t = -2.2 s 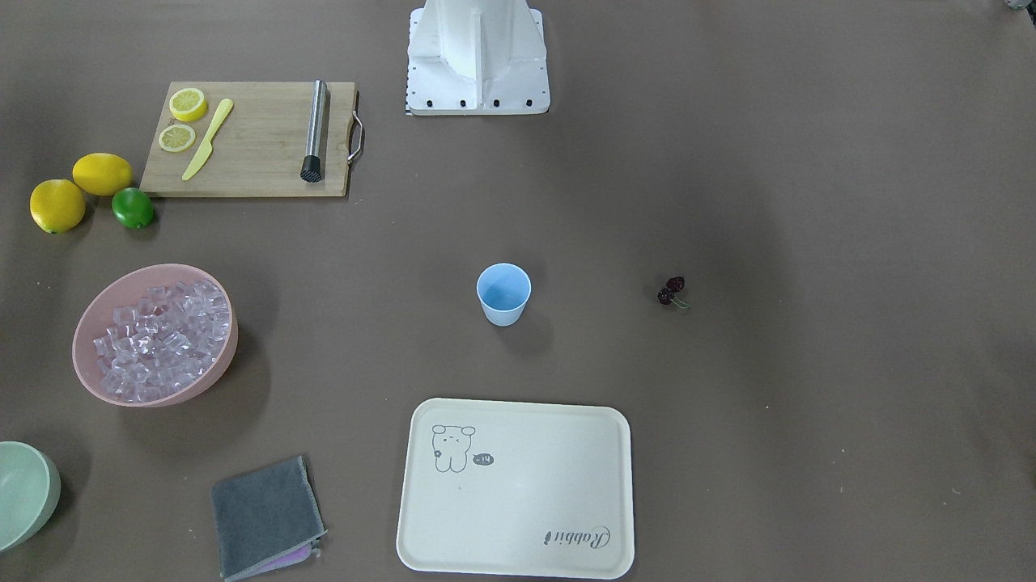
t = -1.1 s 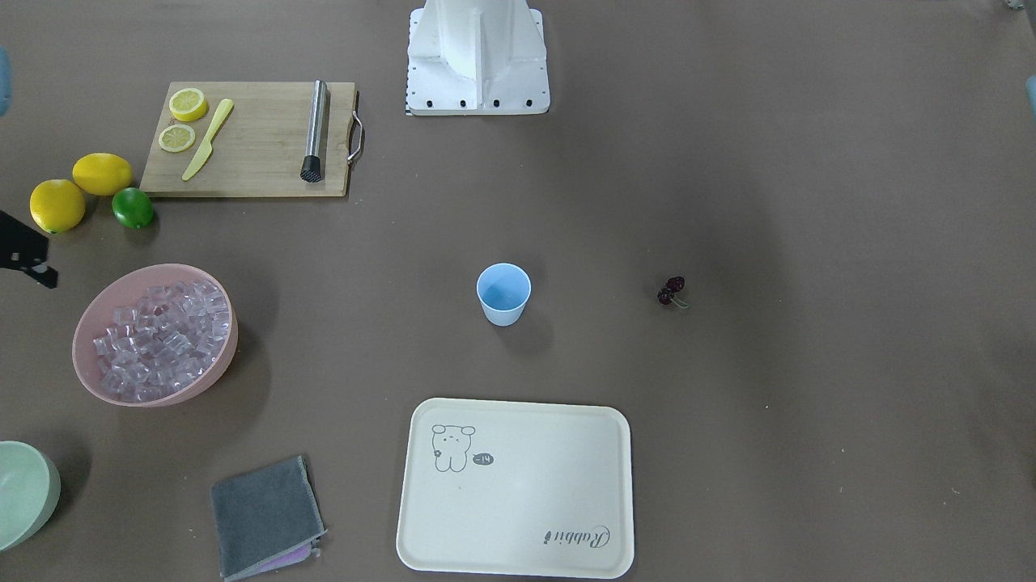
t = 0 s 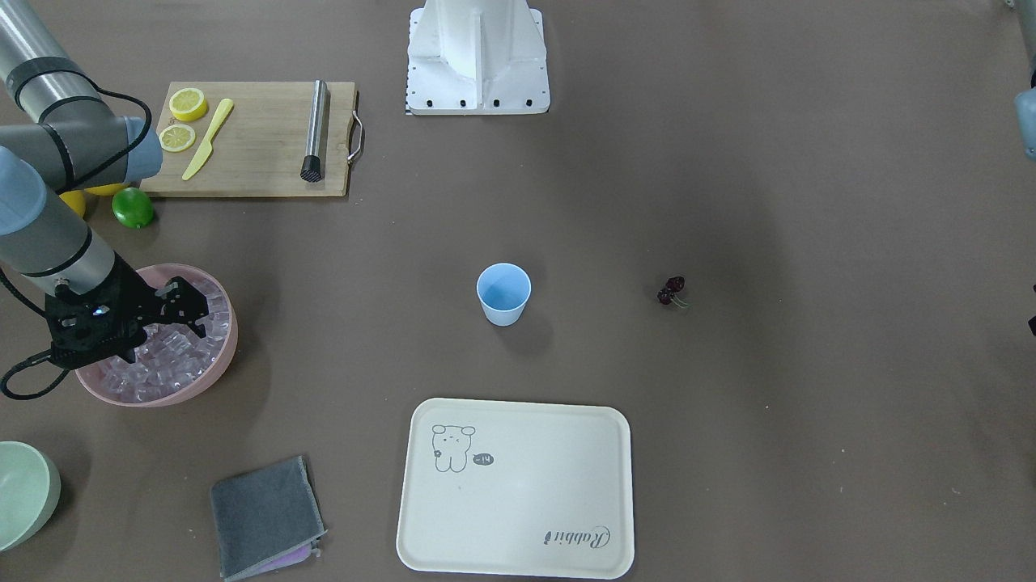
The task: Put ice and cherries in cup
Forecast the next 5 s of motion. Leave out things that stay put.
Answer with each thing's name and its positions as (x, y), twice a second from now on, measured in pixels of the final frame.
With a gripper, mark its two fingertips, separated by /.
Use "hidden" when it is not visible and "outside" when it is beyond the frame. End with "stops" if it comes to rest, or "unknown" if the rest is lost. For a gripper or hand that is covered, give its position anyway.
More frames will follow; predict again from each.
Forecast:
clear ice cube: (176, 343) (174, 342) (173, 340) (185, 331) (198, 322) (254, 313) (379, 301) (504, 290) (508, 297) (503, 304) (503, 304)
robot's left gripper: outside outside outside outside outside outside outside outside/(1033, 356) stops
robot's right gripper: (201, 335)/(136, 358) (199, 336)/(142, 357) (184, 339)/(167, 344) (179, 337)/(161, 342) (190, 318)/(171, 323) (400, 292)/(381, 295) (522, 289)/(504, 291) (520, 287)/(503, 288) (529, 286)/(494, 290) (503, 319)/(434, 327) (243, 379)/(167, 402)

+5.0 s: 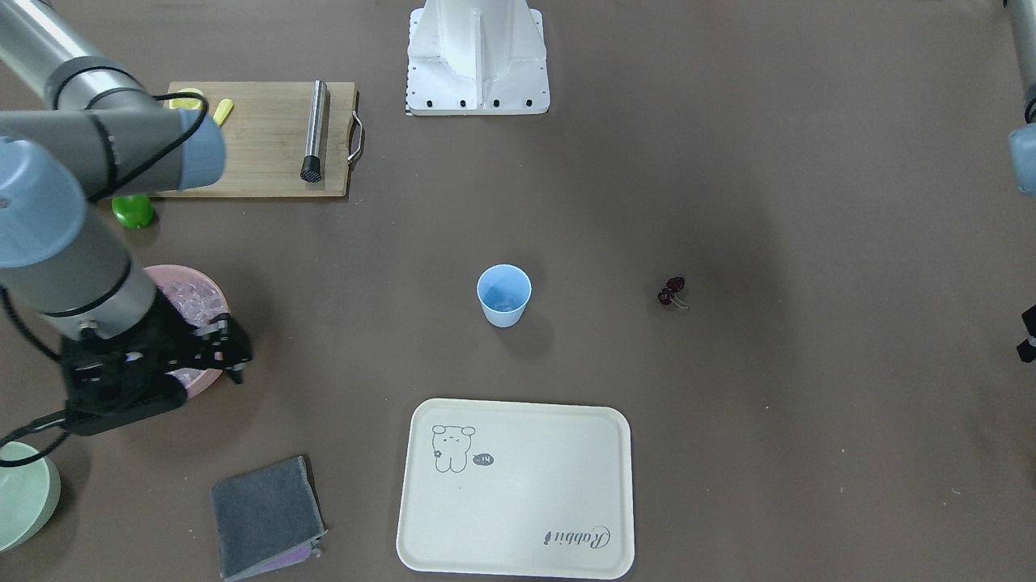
clear ice cube: hidden hidden hidden (139, 370) (139, 370) (139, 369) (139, 367) (224, 351) (336, 330) (400, 314) (456, 300)
robot's left gripper: outside/(1027, 357) outside/(1020, 359) outside/(1017, 359) outside/(1011, 359) outside/(1009, 360) outside/(1004, 359) stops
robot's right gripper: (233, 379)/(157, 403) (121, 373)/(43, 400) (147, 360)/(74, 384) (168, 353)/(97, 377) (168, 356)/(108, 376) (160, 359)/(119, 373) (149, 361)/(131, 367) (168, 338)/(149, 344) (348, 319)/(330, 323) (515, 300)/(499, 302) (510, 294)/(496, 296)

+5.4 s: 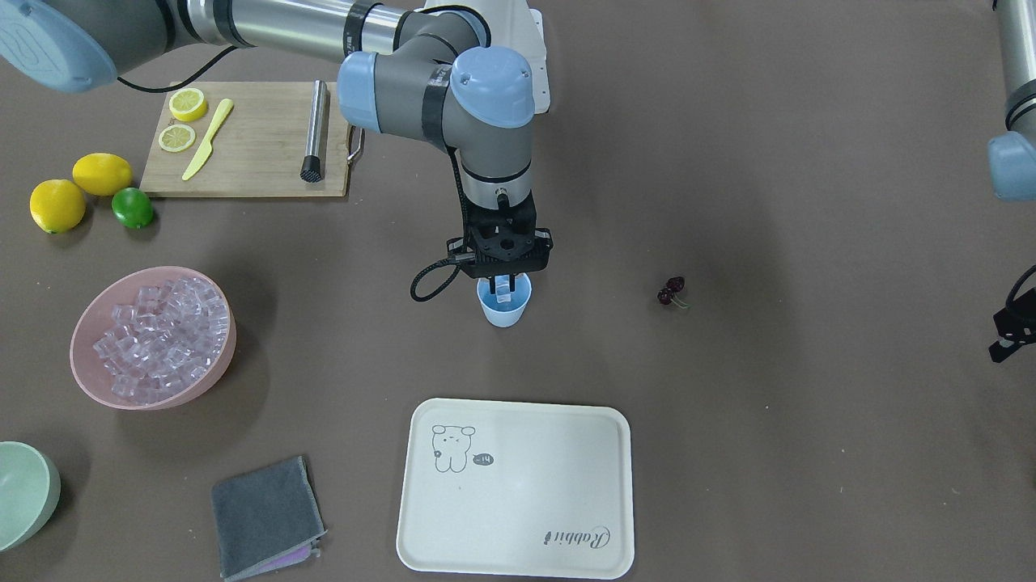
clear ice cube: (175, 356) (175, 356) (175, 356) (175, 356) hidden hidden (174, 354) (171, 349) (167, 343) (208, 331) (345, 304)
robot's right gripper: (510, 290)/(495, 292) (500, 303)/(445, 308) (319, 332)/(242, 347) (197, 360)/(122, 381) (182, 361)/(112, 384) (191, 350)/(122, 370) (201, 346)/(135, 366) (188, 355)/(158, 364) (182, 354)/(164, 359) (214, 329)/(194, 335) (426, 287)/(407, 291)

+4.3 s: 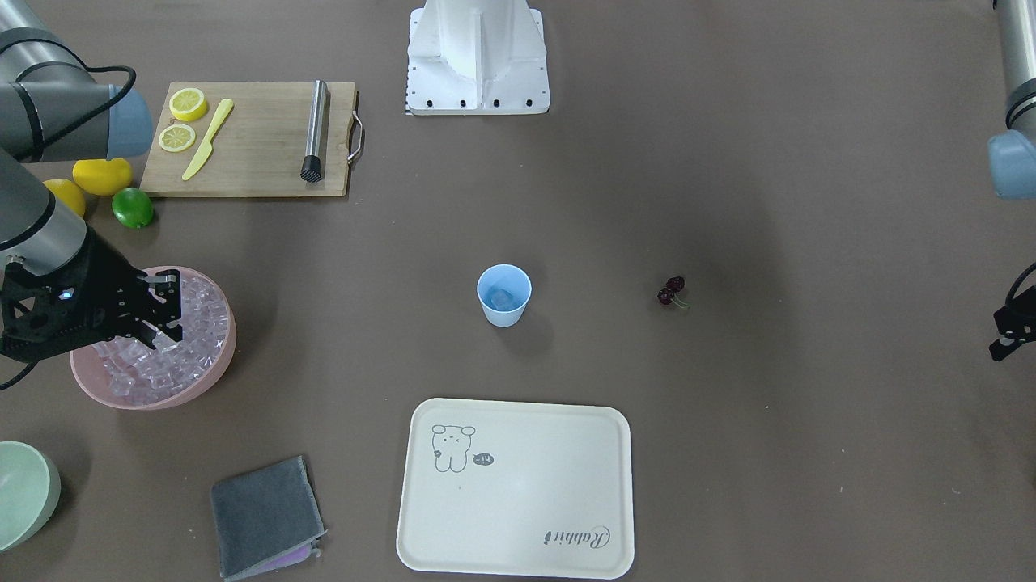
clear ice cube: (165, 339) (302, 312) (439, 285) (501, 273) (503, 272) (505, 281) (507, 291) (508, 299) stops
robot's left gripper: outside/(999, 357) outside/(999, 356) outside/(998, 356) outside/(987, 356) outside/(982, 355) outside/(980, 347) outside/(978, 345) outside/(978, 347) outside/(968, 356) (950, 372)/(875, 347) (857, 346)/(790, 321)
robot's right gripper: (182, 338)/(162, 344) (366, 297)/(346, 301) (498, 281)/(480, 283) (511, 273)/(495, 275) (511, 275)/(495, 277) (507, 285)/(490, 286) (513, 291)/(496, 293) (542, 292)/(481, 300) (491, 317)/(421, 327) (219, 335)/(137, 353) (23, 291)/outside

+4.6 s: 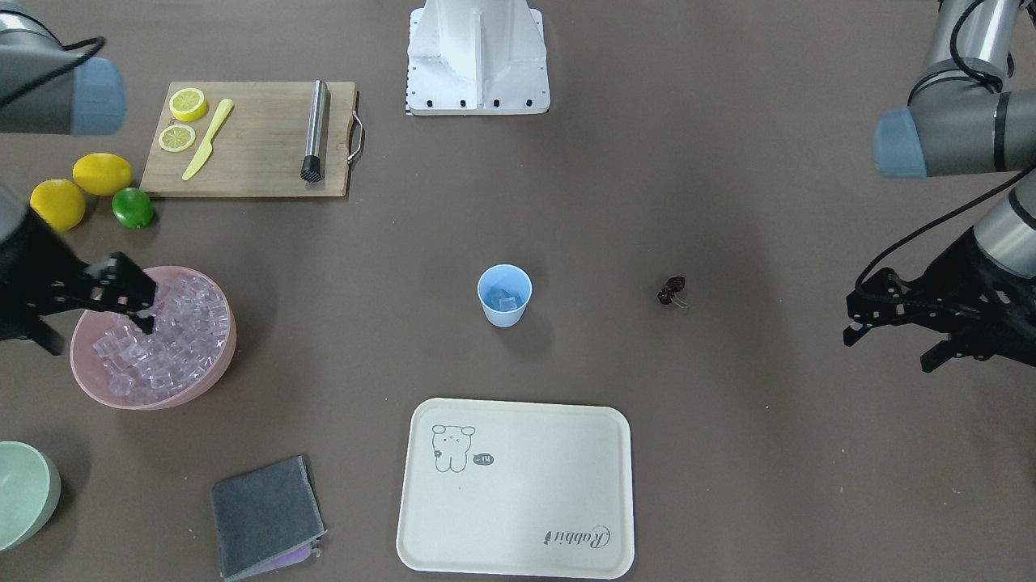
pair of dark cherries: (672, 291) (672, 291) (672, 291) (672, 291) (672, 291) (671, 291) (670, 292) (666, 295) (661, 297) (636, 302) (607, 307)
robot's left gripper: (924, 367)/(851, 342) (831, 339)/(767, 315) (774, 327)/(715, 305) (710, 306)/(657, 285) (681, 295)/(630, 275) (679, 302)/(630, 283) (679, 302)/(635, 286) (679, 304)/(639, 289) (668, 304)/(645, 296) (660, 302)/(649, 298) (607, 306)/(596, 303)
robot's right gripper: (151, 330)/(67, 349) outside outside outside outside outside outside outside outside stops

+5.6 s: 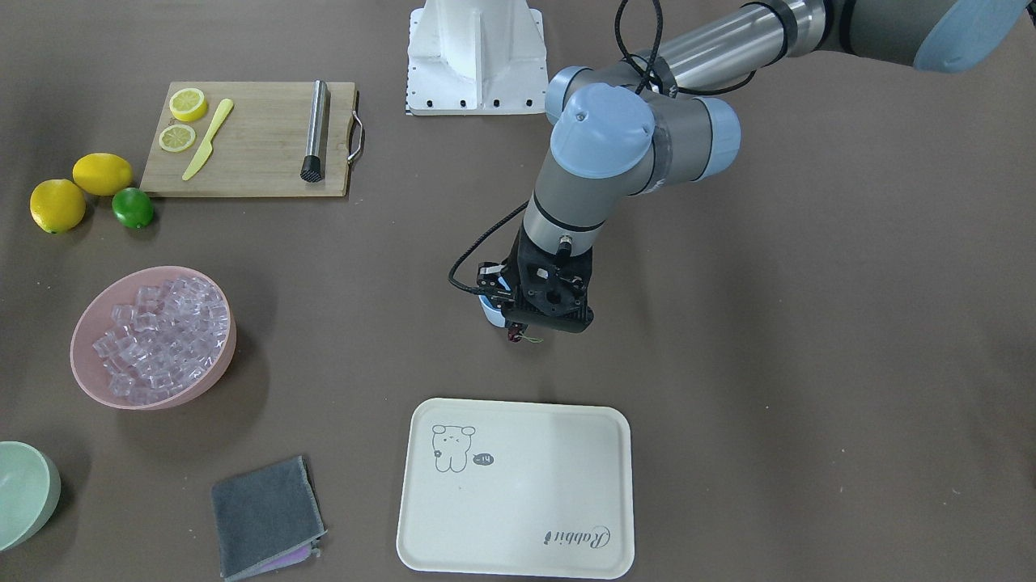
pair of dark cherries: (516, 331) (514, 306) (511, 282) (505, 277) (500, 275) (500, 282) (500, 290) stops
robot's left gripper: (522, 326)/(511, 324) (521, 310)/(510, 308) (513, 281)/(504, 279) (509, 274)/(499, 272) (502, 269)/(492, 267) (508, 272)/(488, 267) (534, 280)/(481, 266) (636, 316)/(573, 305) (791, 331)/(724, 325) (943, 264)/(869, 256) outside/(979, 187)

